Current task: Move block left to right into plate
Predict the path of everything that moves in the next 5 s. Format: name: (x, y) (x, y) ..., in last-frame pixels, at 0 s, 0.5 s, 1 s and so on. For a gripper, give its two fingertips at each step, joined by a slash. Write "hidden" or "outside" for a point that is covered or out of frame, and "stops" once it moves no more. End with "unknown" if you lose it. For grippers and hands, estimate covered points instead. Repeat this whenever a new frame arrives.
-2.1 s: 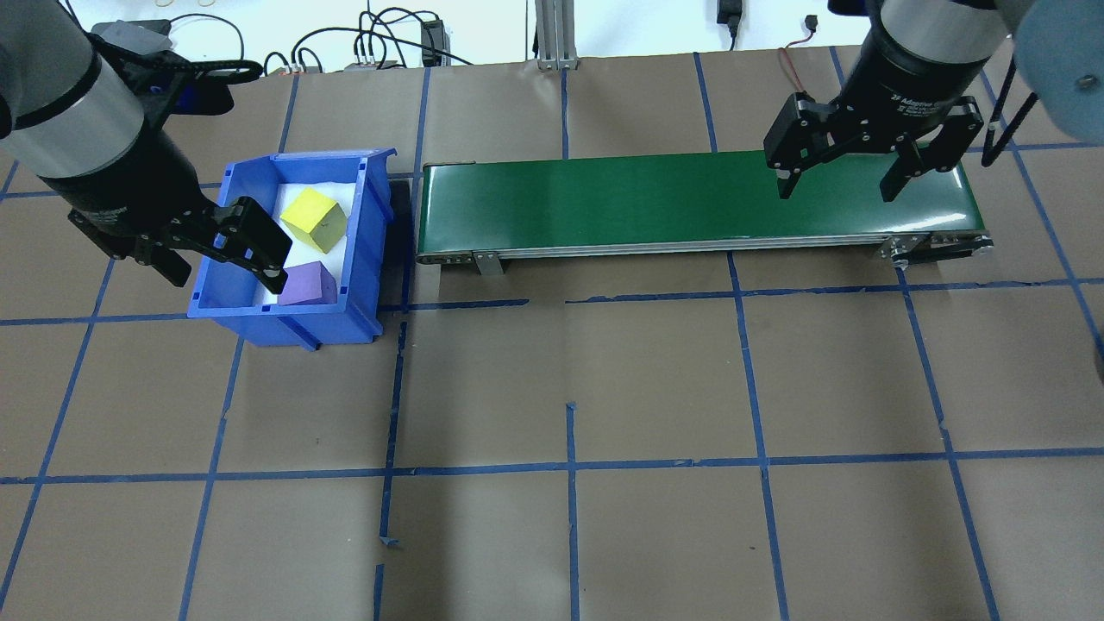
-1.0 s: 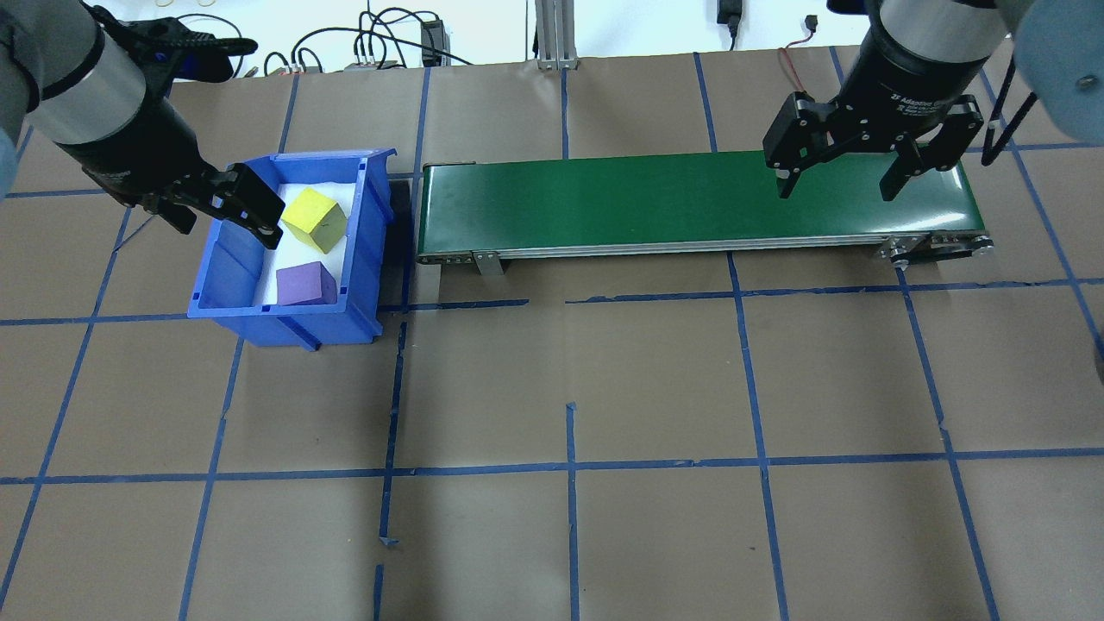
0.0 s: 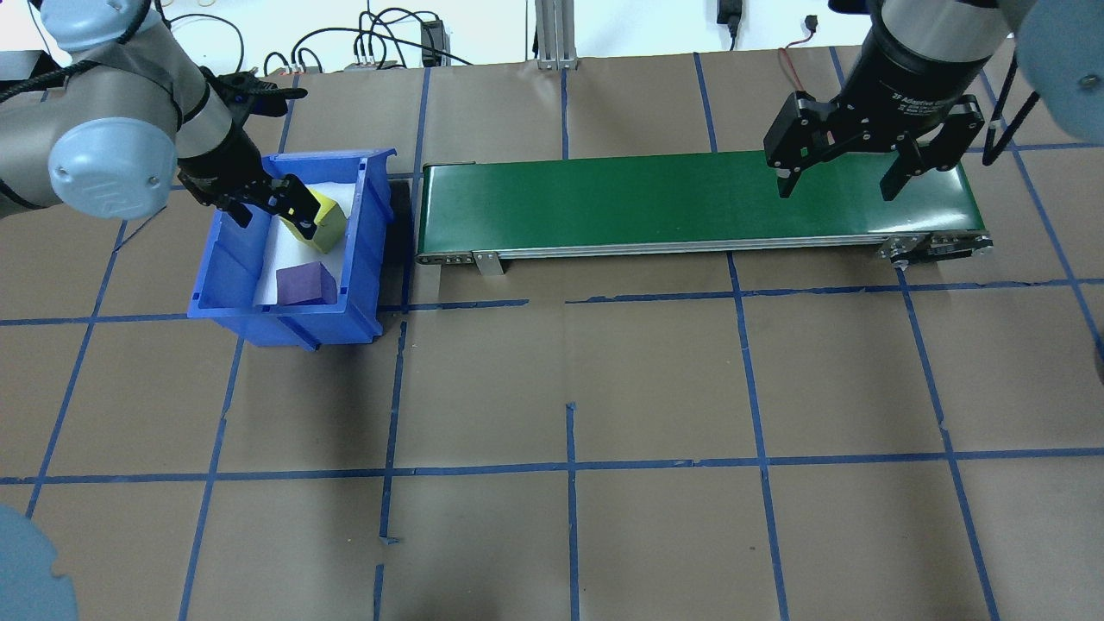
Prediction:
purple block: (305, 286) (305, 286) (305, 286) (305, 286) (306, 286) (286, 256) (290, 210) (382, 179) (464, 186) (492, 202) (511, 205)
robot's left gripper: (247, 219)/(307, 231) (256, 250)/(314, 258) (261, 274)/(320, 274) (270, 280)/(327, 273) (299, 287)/(312, 285) (280, 257)/(293, 256) (262, 197)/(283, 197) (383, 164)/(404, 163) (429, 178)/(492, 175) (430, 180)/(493, 179) (360, 150)/(425, 154)
robot's right gripper: (784, 189)/(881, 192) (786, 188)/(883, 191) (788, 188)/(886, 191) (787, 188)/(884, 191) (789, 187)/(886, 191) (790, 188)/(887, 191) (789, 189)/(886, 192) (789, 189)/(886, 192) (791, 190)/(888, 192) (799, 177)/(895, 180) (864, 157)/(960, 167)

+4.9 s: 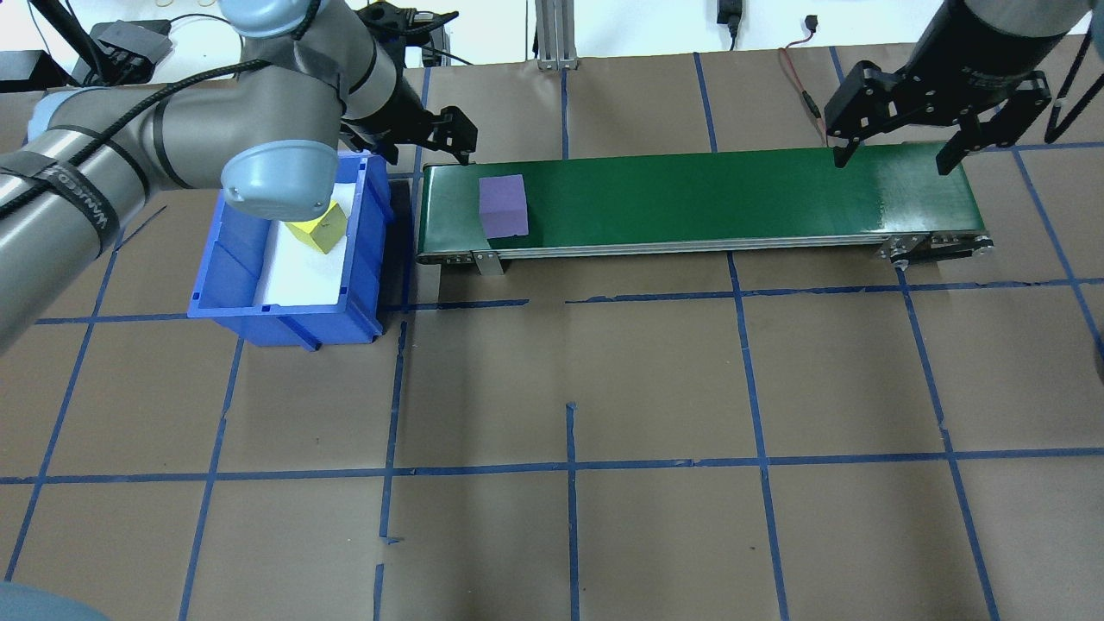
purple block: (504, 205) (528, 204) (550, 203) (572, 202) (599, 200) (622, 198) (644, 198) (668, 197) (690, 197) (711, 195) (735, 193)
yellow block: (314, 219) (314, 219) (314, 219) (314, 219) (314, 219) (314, 219) (314, 219) (313, 213) (316, 154) (353, 144) (443, 179)
robot's left gripper: (395, 157)/(461, 158) (282, 155)/(344, 163) (252, 172)/(307, 189) (254, 191)/(303, 210) (267, 199)/(312, 218) (279, 201)/(323, 219) (294, 210)/(324, 224) (304, 217)/(320, 225) (302, 153)/(323, 162) (341, 143)/(364, 151) (429, 178)/(455, 182)
robot's right gripper: (841, 159)/(938, 167) (928, 152)/(1018, 165) (1001, 160)/(1074, 163) (969, 164)/(1025, 172) (918, 151)/(962, 171) (894, 143)/(933, 162) (883, 151)/(922, 169) (868, 147)/(905, 165) (837, 142)/(875, 163) (817, 140)/(855, 164) (791, 146)/(831, 169)

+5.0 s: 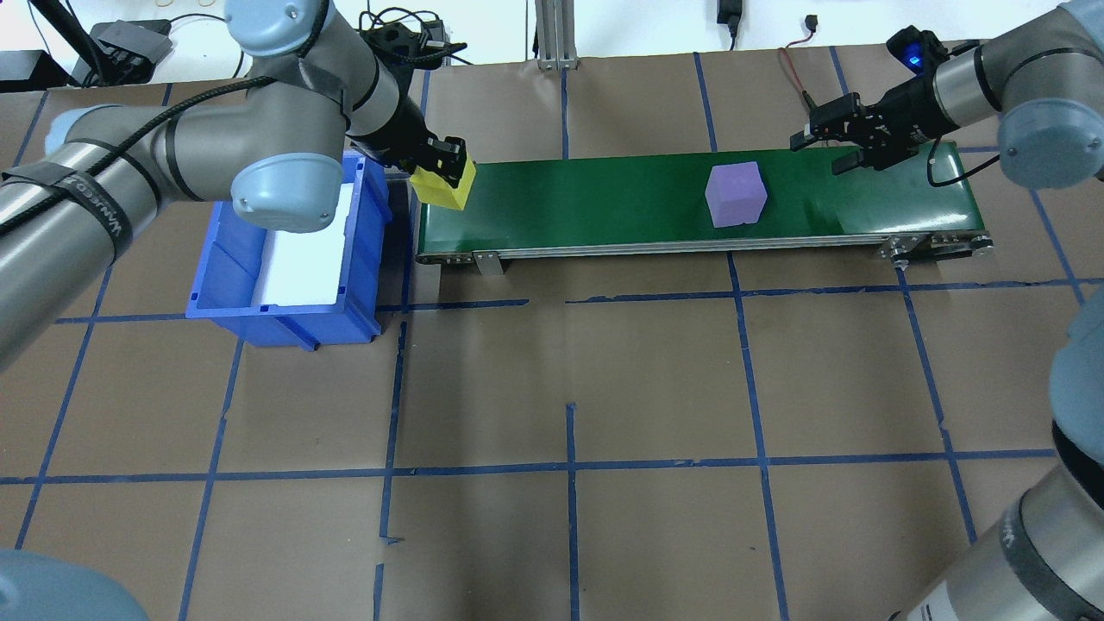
purple block: (735, 193) (757, 193) (783, 191) (811, 191) (863, 187) (940, 178) hidden hidden hidden hidden hidden
yellow block: (443, 179) (463, 197) (483, 209) (505, 208) (523, 206) (547, 205) (569, 204) (586, 203) (611, 202) (634, 202) (654, 200)
robot's left gripper: (429, 178)/(455, 182) (427, 186)/(487, 195) (413, 167)/(475, 178) (335, 179)/(410, 190) (241, 236)/(332, 232) (231, 245)/(325, 238) (229, 240)/(319, 242) (227, 234)/(317, 238) (256, 244)/(347, 246) (291, 236)/(380, 239) (289, 234)/(378, 238)
robot's right gripper: (791, 146)/(831, 169) (772, 153)/(812, 175) (759, 158)/(802, 177) (773, 183)/(805, 188) (832, 182)/(854, 180) (1001, 183)/(1026, 176) outside outside outside (1030, 219)/(1100, 220) (875, 144)/(932, 166)

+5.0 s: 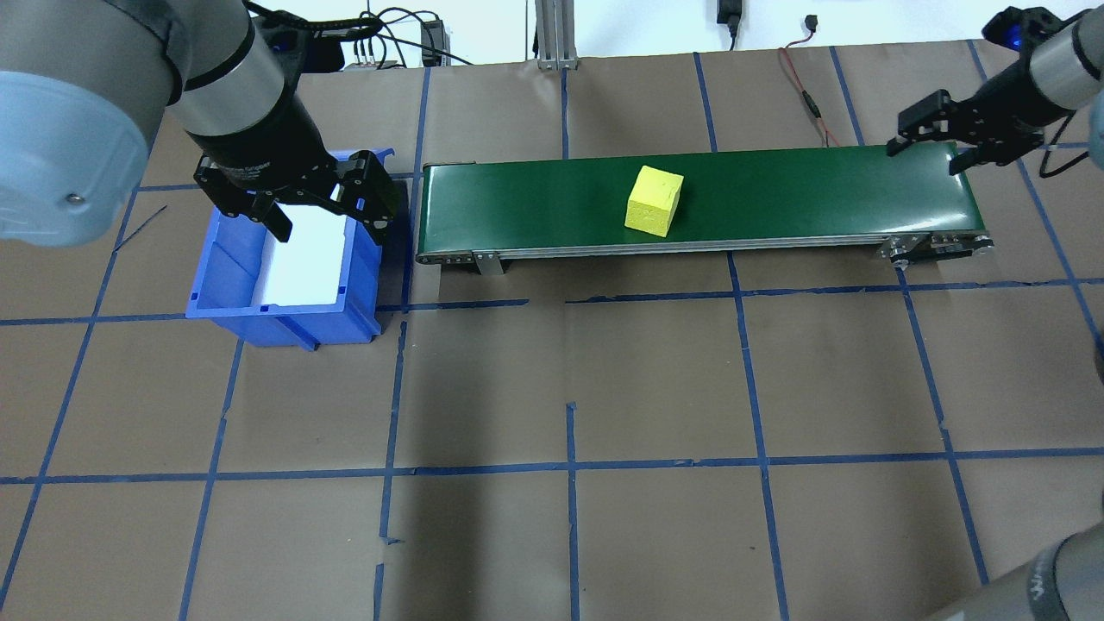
yellow block: (654, 200) (680, 199) (704, 198) (728, 197) (752, 196) (774, 195) (797, 193) (818, 192) (842, 195) (937, 202) hidden
robot's left gripper: (289, 234)/(378, 238) (285, 233)/(374, 236) (283, 234)/(372, 237) (284, 235)/(373, 238) (284, 237)/(373, 240) (286, 239)/(375, 242) (298, 249)/(386, 254) stops
robot's right gripper: (875, 144)/(932, 166) (794, 116)/(841, 154) (780, 118)/(826, 157) (780, 122)/(828, 160) (780, 124)/(828, 161) (779, 127)/(827, 164) (780, 134)/(827, 171) (792, 163)/(844, 191) (828, 198)/(842, 202) (943, 214)/(960, 217) outside

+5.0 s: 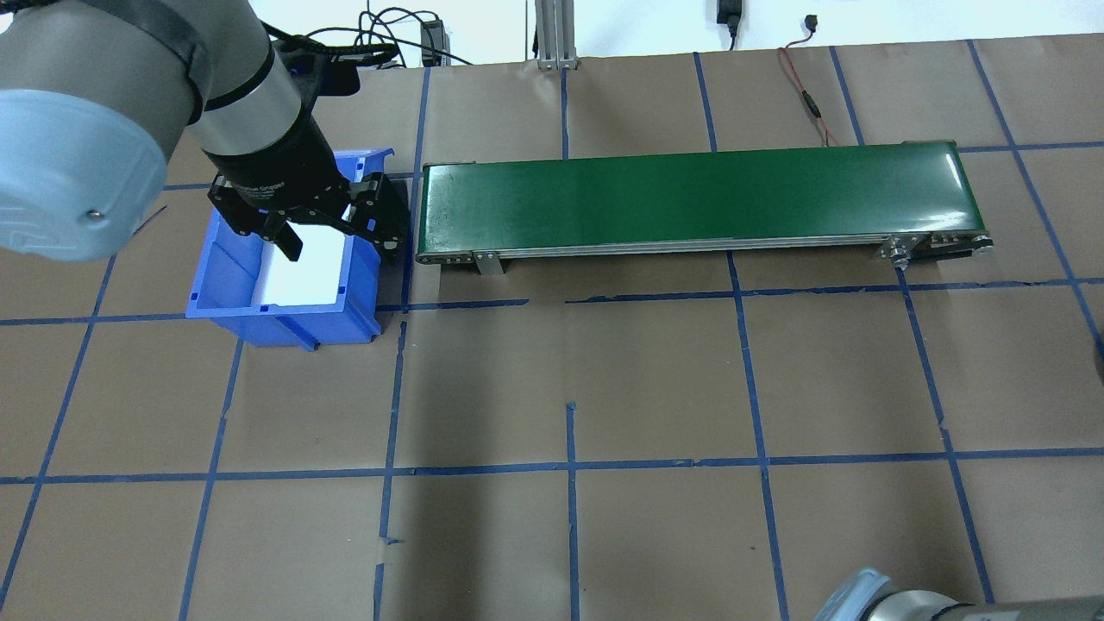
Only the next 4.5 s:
robot's left gripper: (300, 253)/(388, 258) (301, 254)/(389, 259) (301, 254)/(389, 259) (301, 254)/(389, 259) (301, 255)/(389, 260) (301, 255)/(389, 260) (299, 263)/(386, 268) (290, 279)/(375, 282) (257, 220)/(352, 225) (232, 218)/(331, 226)
robot's right gripper: outside outside outside outside outside outside outside (964, 202)/(1059, 216) (859, 175)/(952, 182) (789, 169)/(881, 172)

